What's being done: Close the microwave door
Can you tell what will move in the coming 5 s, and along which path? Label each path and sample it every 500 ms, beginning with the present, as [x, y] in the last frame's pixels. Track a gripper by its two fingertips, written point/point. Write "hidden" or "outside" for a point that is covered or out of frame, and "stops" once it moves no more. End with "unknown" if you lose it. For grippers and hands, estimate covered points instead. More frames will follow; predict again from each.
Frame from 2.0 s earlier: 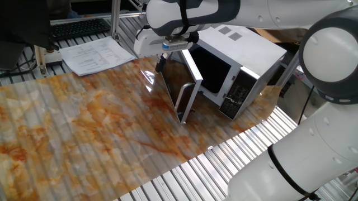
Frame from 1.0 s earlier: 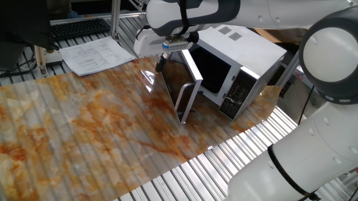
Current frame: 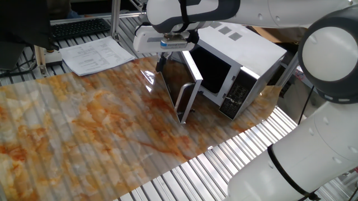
gripper: [159, 71]/[159, 71] [160, 69]/[160, 69] [162, 69]/[162, 69] [161, 70]/[161, 70] [162, 70]/[162, 70] [161, 70]/[161, 70] [163, 72]/[163, 72] [166, 78]/[166, 78] [173, 82]/[173, 82] [181, 82]/[181, 82] [183, 82]/[183, 82]

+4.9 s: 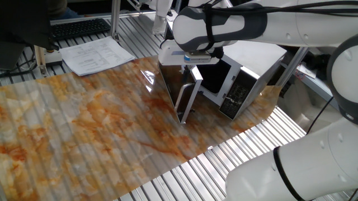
microwave door with dark window: [177, 72] [179, 72] [182, 71] [184, 71] [185, 70] [186, 70] [186, 70] [186, 70] [186, 70] [187, 70] [191, 68]
gripper: [182, 82]/[182, 82] [191, 81]/[191, 81] [198, 80]/[198, 80] [201, 77]/[201, 77] [202, 77]/[202, 77] [202, 77]/[202, 77] [202, 77]/[202, 77] [202, 77]/[202, 77] [205, 79]/[205, 79] [207, 80]/[207, 80] [214, 76]/[214, 76]

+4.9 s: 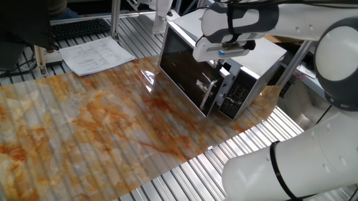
gripper: [214, 76]/[214, 76] [220, 74]/[220, 74] [223, 73]/[223, 73] [226, 70]/[226, 70] [227, 69]/[227, 69] [226, 69]/[226, 69] [224, 70]/[224, 70] [213, 72]/[213, 72] [205, 72]/[205, 72] stops

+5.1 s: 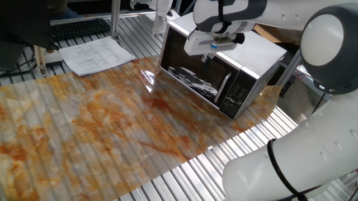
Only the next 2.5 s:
gripper: [203, 71]/[203, 71] [203, 71]/[203, 71] [198, 72]/[198, 72] [188, 77]/[188, 77] [179, 81]/[179, 81] [176, 83]/[176, 83]

